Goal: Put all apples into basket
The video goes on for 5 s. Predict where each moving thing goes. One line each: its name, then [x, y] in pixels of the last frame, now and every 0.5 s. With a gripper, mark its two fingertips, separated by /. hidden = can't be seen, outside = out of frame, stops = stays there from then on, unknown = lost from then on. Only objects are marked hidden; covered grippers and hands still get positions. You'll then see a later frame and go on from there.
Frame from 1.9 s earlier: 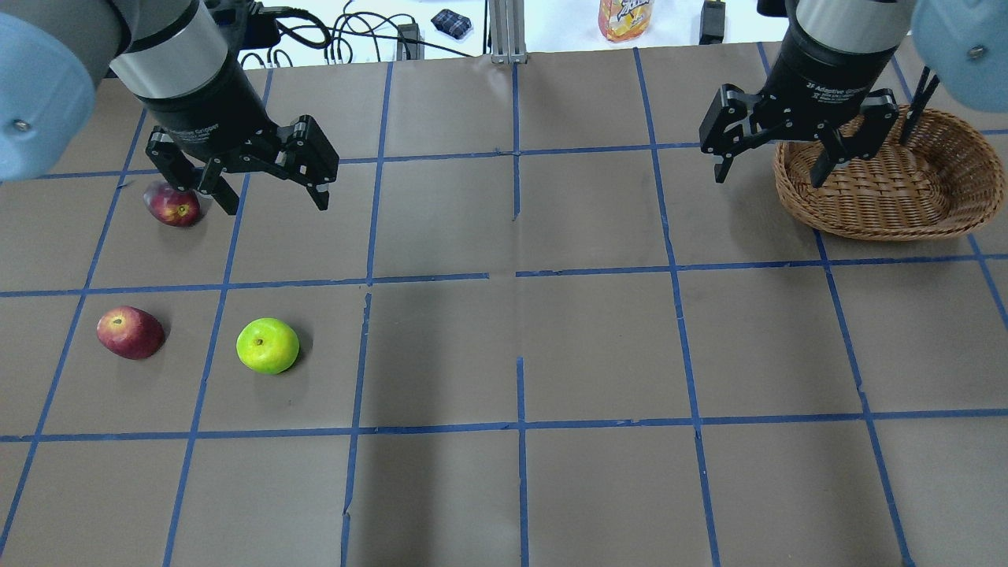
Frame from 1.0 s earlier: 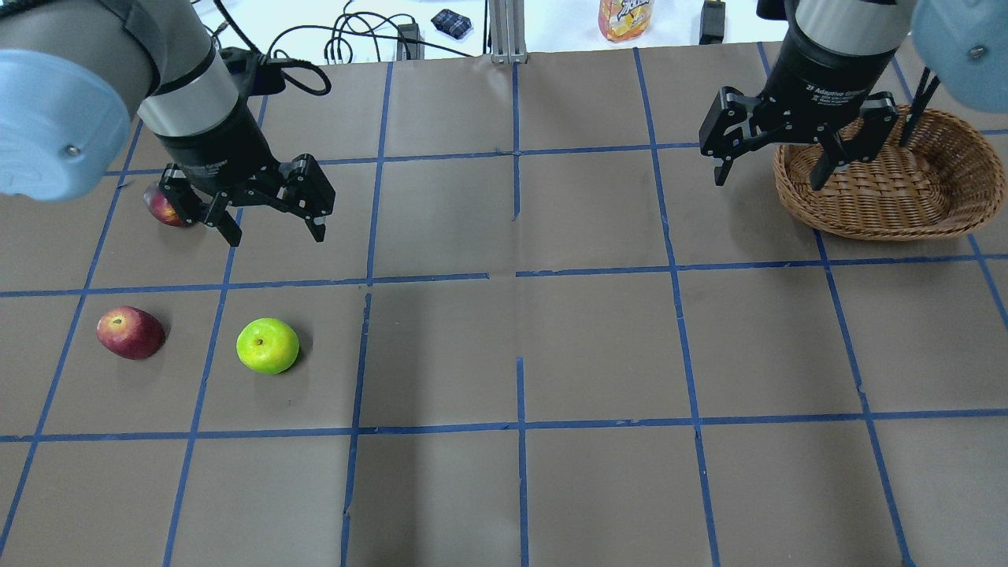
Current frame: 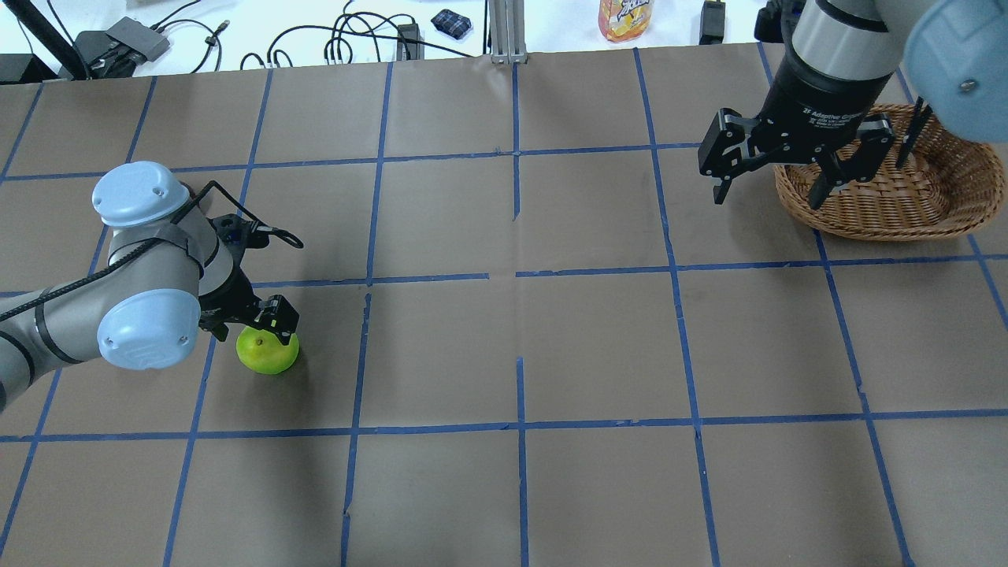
green apple: [268, 346] [264, 344] [271, 335] [353, 287] [461, 262] [514, 260] stops
robot's left gripper: [229, 334]/[286, 337] [234, 346]/[288, 348] [243, 335]/[294, 336] [321, 287]/[372, 277] [442, 266]/[488, 246] [495, 268]/[541, 246] [477, 256]/[530, 237] [369, 226]/[428, 217] [229, 221]/[290, 225] [118, 271]/[174, 282] [98, 320]/[149, 331]
robot's right gripper: [720, 198]/[807, 203] [719, 200]/[806, 205] [720, 202]/[807, 206] [723, 204]/[810, 208] [730, 211]/[819, 213] [729, 213]/[817, 215] [724, 214]/[810, 216] [685, 197]/[761, 199] [578, 209]/[644, 216] [507, 237]/[568, 247] [492, 258]/[548, 265]

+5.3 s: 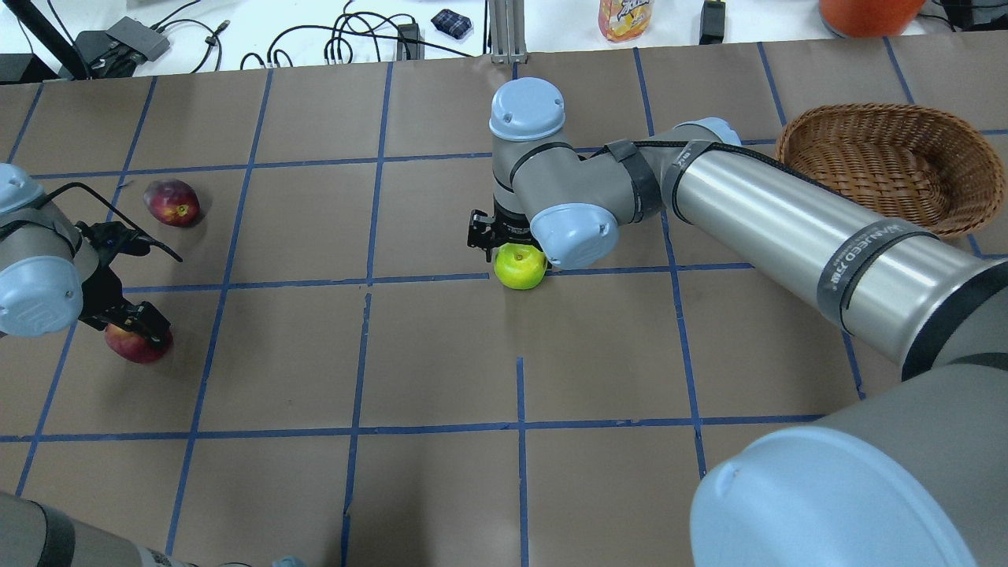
green apple: [520, 263] [576, 232] [633, 201] [738, 166] [862, 168] [952, 173] [962, 175] [953, 175] [946, 183] stops
red apple: [137, 335] [144, 333] [151, 330] [186, 318] [322, 287] [446, 265] [501, 262] [513, 261] stops
robot's left gripper: [110, 333]/[161, 343] [108, 330]/[159, 341] [110, 328]/[159, 338] [163, 318]/[206, 320] [296, 283]/[343, 276] [428, 270]/[469, 250] [488, 275]/[526, 252] [478, 248]/[525, 218] [347, 210]/[403, 193] [202, 198]/[259, 200] [154, 181]/[197, 201]
robot's right gripper: [493, 258]/[547, 265] [498, 257]/[546, 263] [539, 212]/[591, 221] [704, 162]/[764, 167] [863, 162]/[922, 156] [931, 172]/[988, 162] [939, 177]/[993, 169] [934, 173]/[987, 166] [926, 162]/[988, 155] [870, 147]/[934, 140] [699, 145]/[766, 147]

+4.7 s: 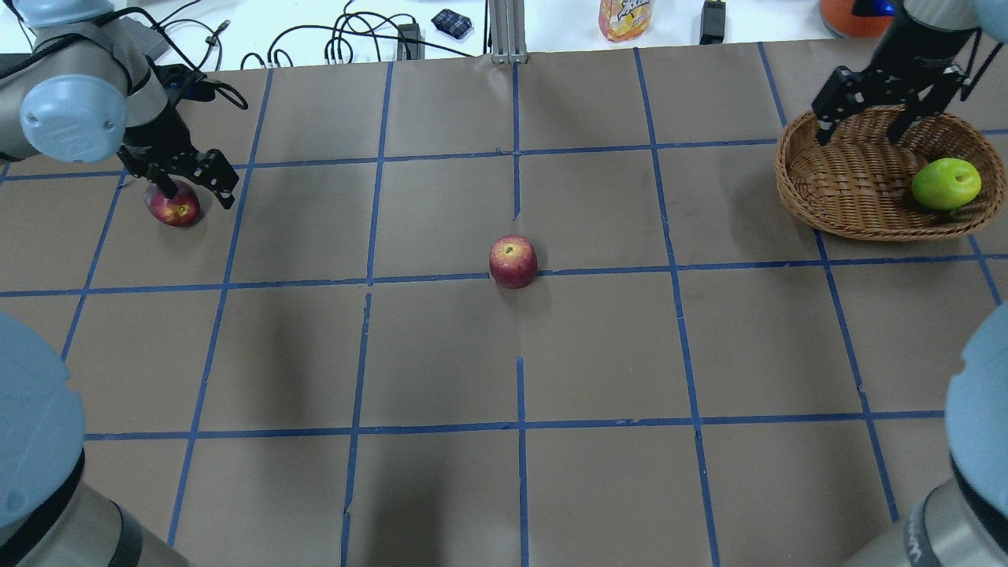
red apple: [513, 261] [513, 261] [513, 261] [513, 261] [513, 261] [513, 261] [551, 242] [622, 204] [694, 167] [831, 152] [894, 159]
dark red apple: [173, 202] [173, 202] [173, 202] [170, 202] [162, 202] [164, 199] [216, 207] [311, 225] [407, 243] [487, 264] [510, 274]
robot's left gripper: [178, 194]/[231, 203] [152, 174]/[191, 199] [154, 166]/[183, 198] [149, 173]/[177, 205] [148, 183]/[174, 213] [146, 183]/[174, 209] [170, 184]/[208, 200] [244, 220]/[291, 224] [371, 245]/[422, 236] [474, 269]/[521, 250] [487, 275]/[540, 254]
robot's right gripper: [824, 141]/[890, 139] [655, 154]/[722, 158] [551, 188]/[615, 195] [497, 223]/[556, 233] [485, 250]/[541, 258] [483, 255]/[538, 264] [487, 260]/[537, 268] [505, 229]/[550, 238] [641, 162]/[692, 174] [833, 147]/[888, 147] [870, 157]/[921, 151]

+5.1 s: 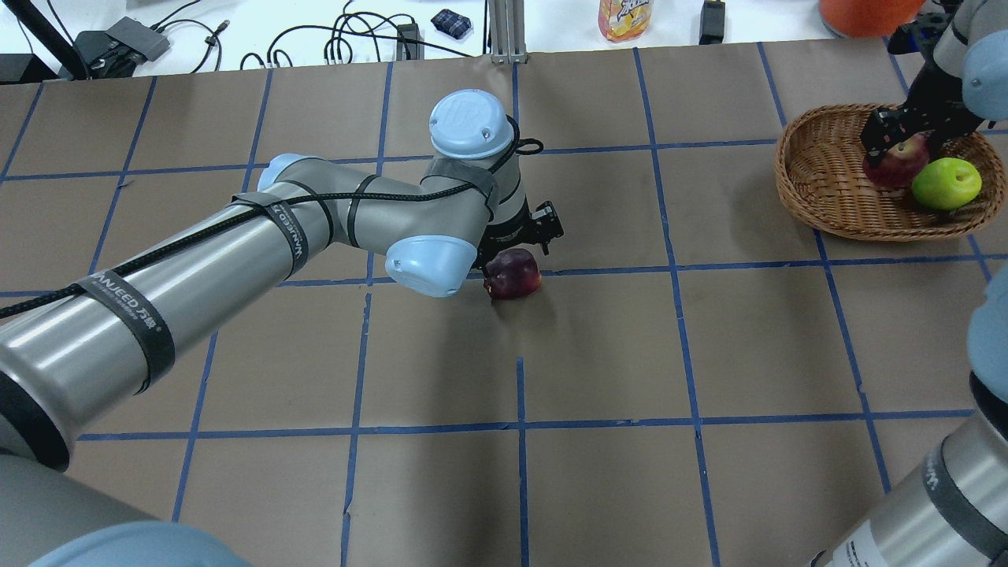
red apple: [896, 161] [899, 182] [892, 185] [885, 186] stops
dark red apple: [510, 274] [493, 253] [491, 251] [491, 252] [491, 252] [491, 252] [491, 252] [491, 252] [492, 254] [497, 245] [529, 203]
robot's left gripper: [487, 271]/[540, 250] [478, 231]/[540, 212] [348, 226]/[424, 224] [241, 215]/[322, 216] [230, 209]/[311, 210] [230, 207]/[311, 207] [229, 222]/[311, 218] [231, 227]/[312, 220] [229, 221]/[310, 215] stops
robot's right gripper: [874, 161]/[924, 153] [880, 184]/[927, 177] [876, 184]/[933, 176] [844, 171]/[905, 167] [678, 164]/[743, 177] [560, 180]/[613, 207] [487, 209]/[529, 243] [478, 227]/[517, 262] [481, 237]/[517, 270] [482, 238]/[516, 266] [510, 186]/[549, 213]

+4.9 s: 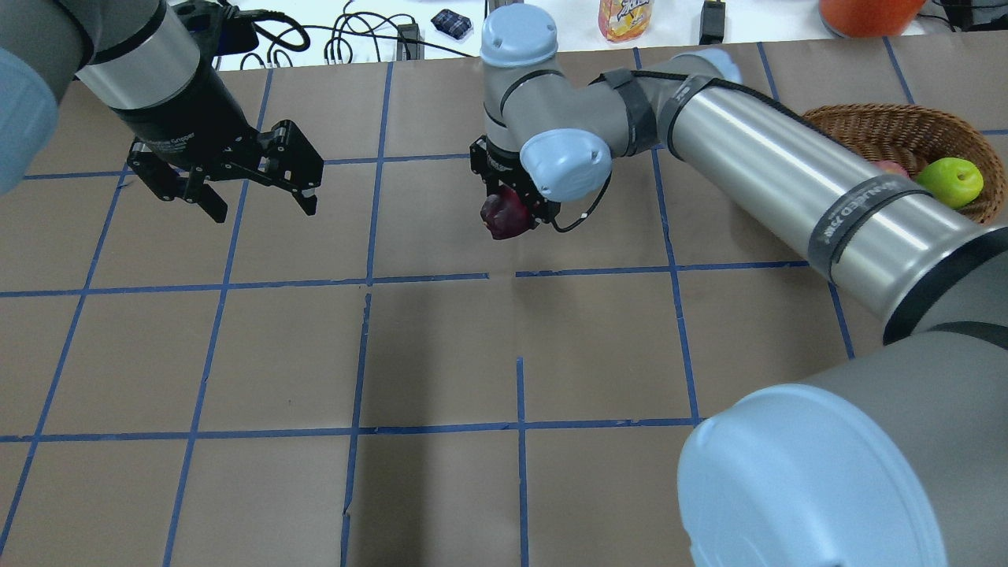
dark red apple: [510, 211] [641, 159] [710, 158] [771, 161] [833, 165] [830, 174] [833, 186] stops
robot's right gripper: [500, 195]/[538, 222] [617, 147]/[667, 168] [760, 140]/[819, 150] [817, 149]/[873, 151] [813, 162]/[867, 163] [829, 165]/[893, 164] [836, 145]/[906, 146] [788, 114]/[868, 122] [722, 176]/[811, 181] [722, 221]/[811, 226] [709, 219]/[796, 226]

